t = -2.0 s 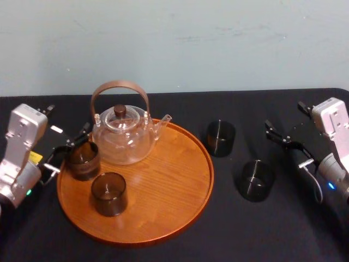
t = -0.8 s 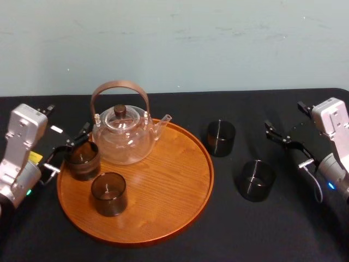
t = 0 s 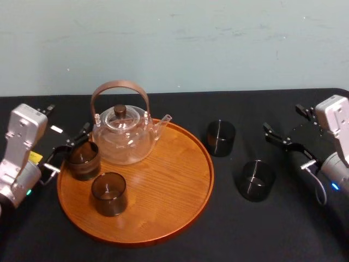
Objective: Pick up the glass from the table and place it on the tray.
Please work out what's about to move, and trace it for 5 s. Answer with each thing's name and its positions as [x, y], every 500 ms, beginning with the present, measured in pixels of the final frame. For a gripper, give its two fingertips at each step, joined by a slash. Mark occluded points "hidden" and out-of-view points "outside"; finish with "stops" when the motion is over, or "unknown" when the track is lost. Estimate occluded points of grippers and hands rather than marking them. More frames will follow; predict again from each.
robot's right gripper: [267, 124]/[297, 108] [276, 137]/[306, 120] [280, 170]/[306, 148] [276, 195]/[299, 172] [270, 197]/[292, 174] [261, 197]/[283, 176] [256, 190]/[279, 171] [248, 187]/[270, 167] [245, 183]/[267, 164] [242, 184]/[264, 165] [243, 183]/[263, 165]

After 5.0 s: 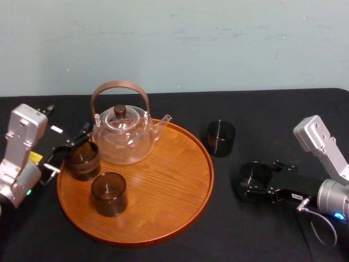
smoky glass cup: [254, 182] [254, 182] [227, 170] [201, 158] [183, 163] [171, 181] [169, 195] [168, 201] stops
robot's right gripper: [243, 183]/[263, 165] [243, 182]/[262, 164] [237, 156]/[255, 136] [196, 154]/[213, 130] [161, 169]/[176, 142] [158, 186]/[172, 160] [159, 203]/[172, 176] [158, 207]/[171, 181] [158, 207]/[172, 181] [158, 208]/[173, 179] [163, 209]/[177, 180]

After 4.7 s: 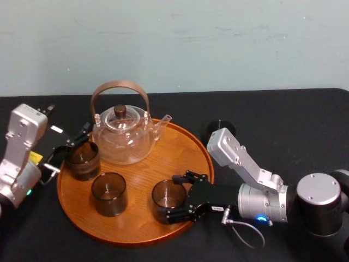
robot's right gripper: [158, 208]/[173, 179] [172, 209]/[186, 180] [203, 207]/[217, 178] [229, 184]/[247, 161] [239, 167]/[261, 150] [234, 155]/[257, 141] [231, 146]/[255, 132] [224, 146]/[248, 132] [218, 144]/[241, 130] [215, 142]/[238, 129] [212, 140]/[235, 127]

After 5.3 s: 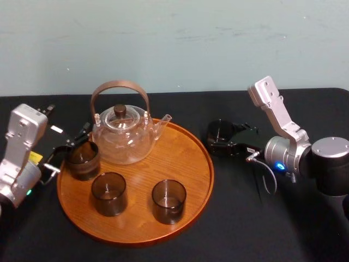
smoky glass cup: [221, 138] [219, 138] [219, 138] [219, 137] [217, 132] [206, 131] [195, 130] [184, 131] [182, 143] [183, 152] [184, 155]
robot's right gripper: [210, 140]/[234, 127] [207, 139]/[230, 126] [208, 139]/[229, 126] [208, 139]/[229, 126] [212, 128]/[233, 116] [214, 110]/[237, 96] [193, 121]/[212, 103] [174, 136]/[191, 116] [172, 148]/[189, 129] [174, 157]/[191, 138] [175, 159]/[192, 141]

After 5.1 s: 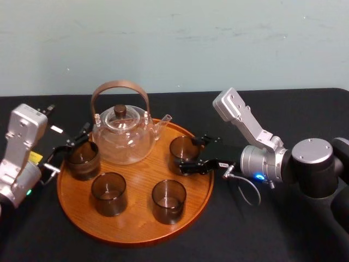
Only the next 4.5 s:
robot's right gripper: [175, 159]/[192, 141] [174, 161]/[193, 140] [174, 160]/[193, 140] [187, 163]/[205, 142] [209, 164]/[229, 144] [234, 142]/[257, 124] [254, 120]/[282, 108] [255, 122]/[284, 113] stops

